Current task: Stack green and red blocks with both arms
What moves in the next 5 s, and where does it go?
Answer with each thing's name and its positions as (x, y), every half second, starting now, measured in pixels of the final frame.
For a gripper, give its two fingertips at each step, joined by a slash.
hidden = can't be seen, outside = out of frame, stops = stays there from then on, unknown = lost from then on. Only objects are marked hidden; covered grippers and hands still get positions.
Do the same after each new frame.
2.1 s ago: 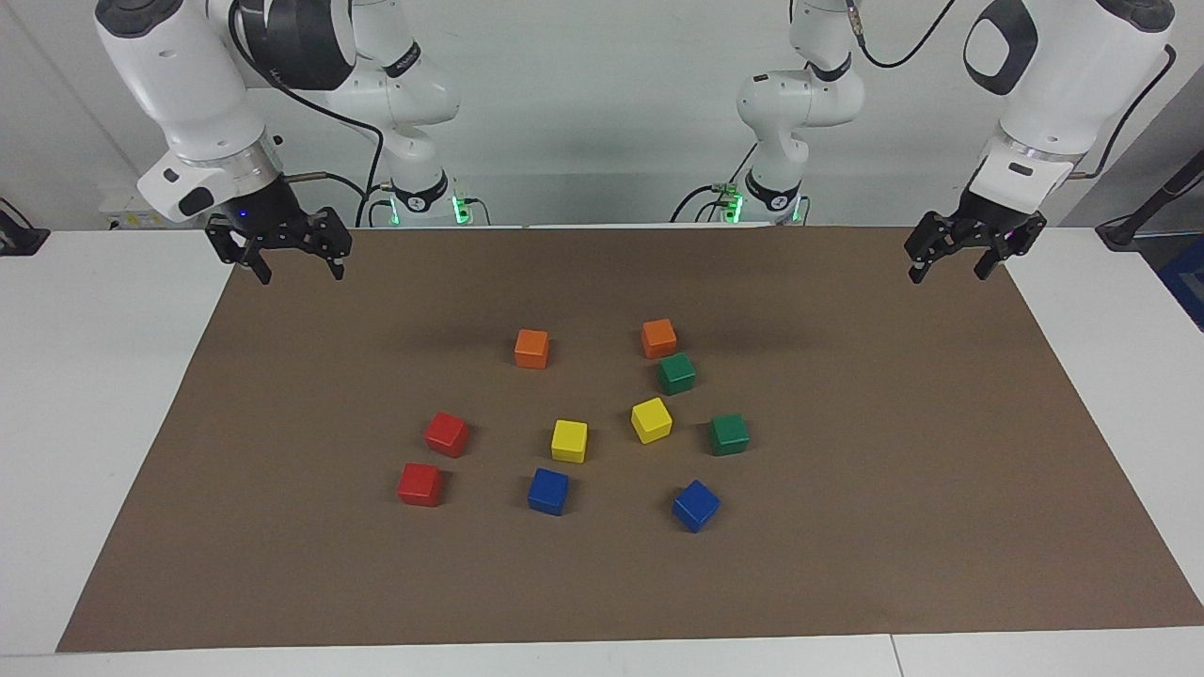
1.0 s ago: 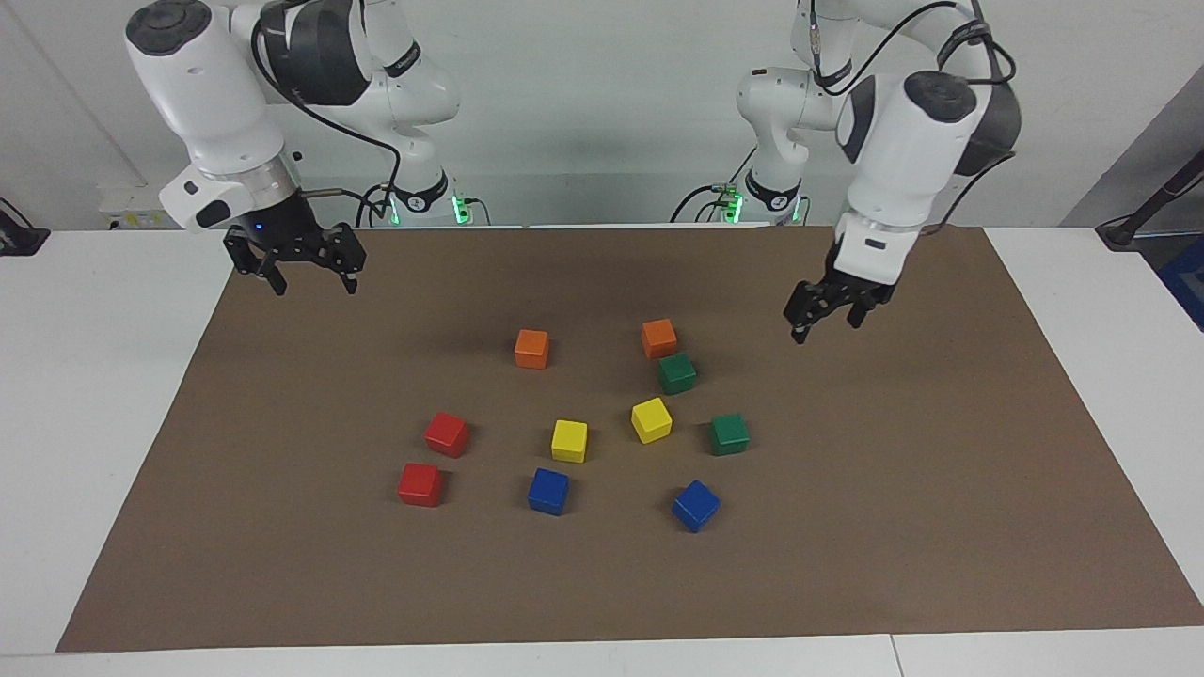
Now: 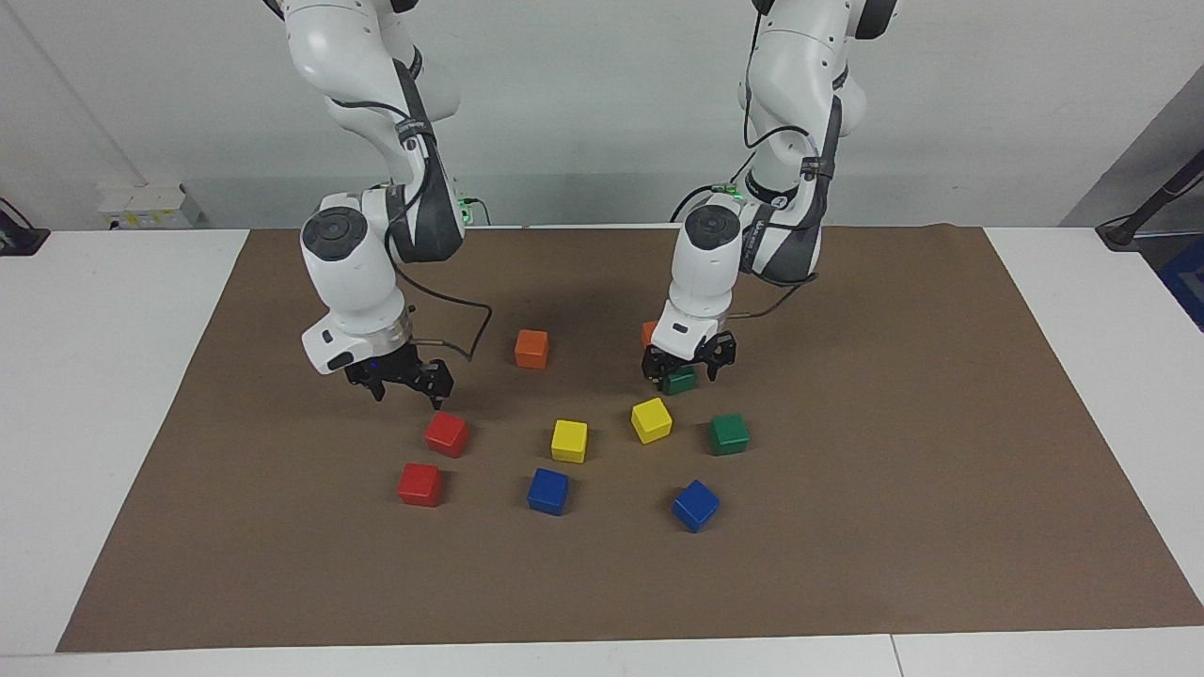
red block: (446, 434) (446, 434) (444, 436) (444, 436) (442, 435) (387, 409) (318, 403) (312, 411) stops
green block: (675, 372) (675, 372) (683, 372) (856, 365) (898, 397) stops
green block: (728, 434) (728, 434) (728, 434) (728, 434) (728, 434) (728, 434) (728, 434) (728, 434) (728, 434) (732, 434) (800, 418)
robot's left gripper: (661, 388)/(708, 379) (659, 393)/(705, 382) (671, 390)/(702, 379) (840, 379)/(871, 376) (884, 410)/(915, 410) (883, 415)/(913, 414) (874, 416)/(927, 411) (738, 441)/(788, 425) (717, 444)/(765, 431) (703, 442)/(746, 429) (770, 427)/(799, 419)
robot's right gripper: (384, 398)/(437, 405) (407, 418)/(458, 427) (412, 431)/(462, 440) (423, 434)/(467, 444) (432, 438)/(461, 444) (375, 414)/(406, 418) (304, 408)/(336, 409) (301, 419)/(332, 419) (295, 418)/(332, 418) (267, 396)/(326, 394) (360, 410)/(419, 418)

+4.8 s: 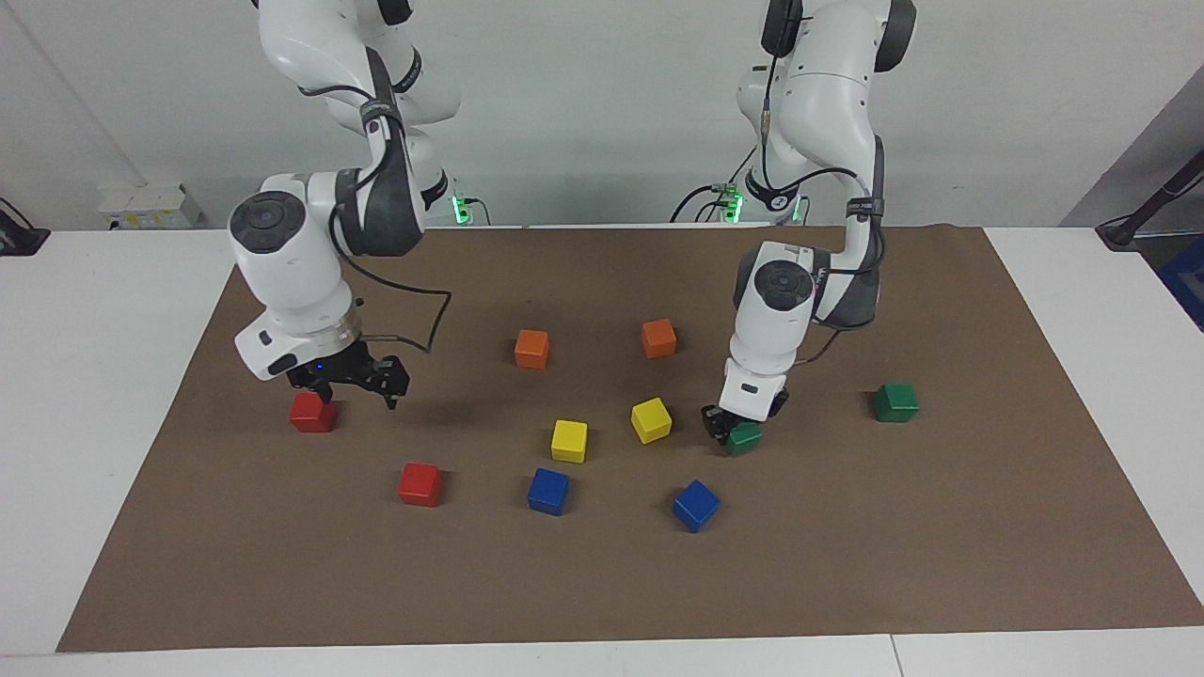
red block: (419, 483) (419, 483) (419, 485) (419, 485) (419, 483) (344, 429) (293, 396) stops
green block: (741, 433) (918, 388) stops
robot's left gripper: (725, 441)/(751, 432) (896, 389)/(928, 388) (901, 392)/(933, 394) (896, 394)/(927, 396) (893, 394)/(927, 396) (904, 382)/(961, 385) (946, 307)/(1011, 309) (944, 265)/(1008, 263) (945, 263)/(1009, 261) (940, 264)/(1003, 262) (934, 265)/(997, 263)
robot's right gripper: (333, 400)/(393, 405) (385, 453)/(442, 465) (392, 485)/(448, 496) (395, 492)/(448, 503) (407, 493)/(438, 499) (319, 434)/(355, 435) (284, 410)/(317, 409) (287, 415)/(320, 415) (287, 415)/(323, 415) (261, 363)/(325, 360) (281, 281)/(348, 273)

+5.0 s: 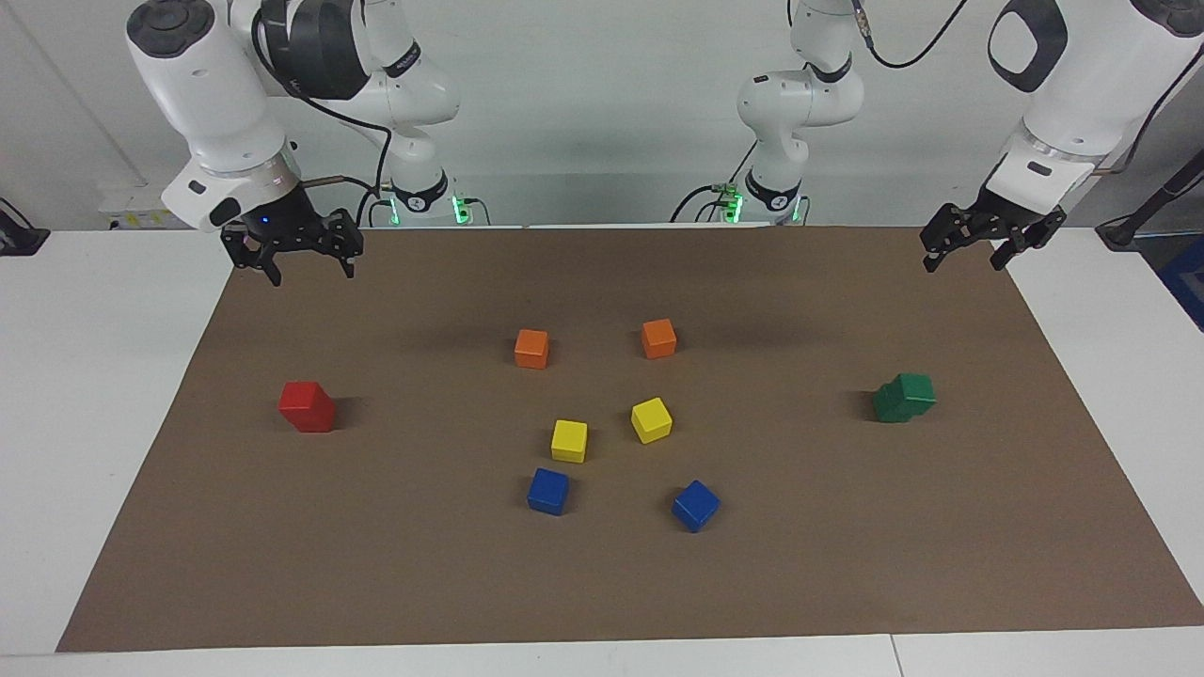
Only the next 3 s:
robot's left gripper: (934, 265)/(997, 263) (935, 266)/(997, 263) (933, 265)/(992, 264) (934, 266)/(993, 265) (931, 266)/(991, 265) (915, 268)/(976, 268) (897, 269)/(959, 270)

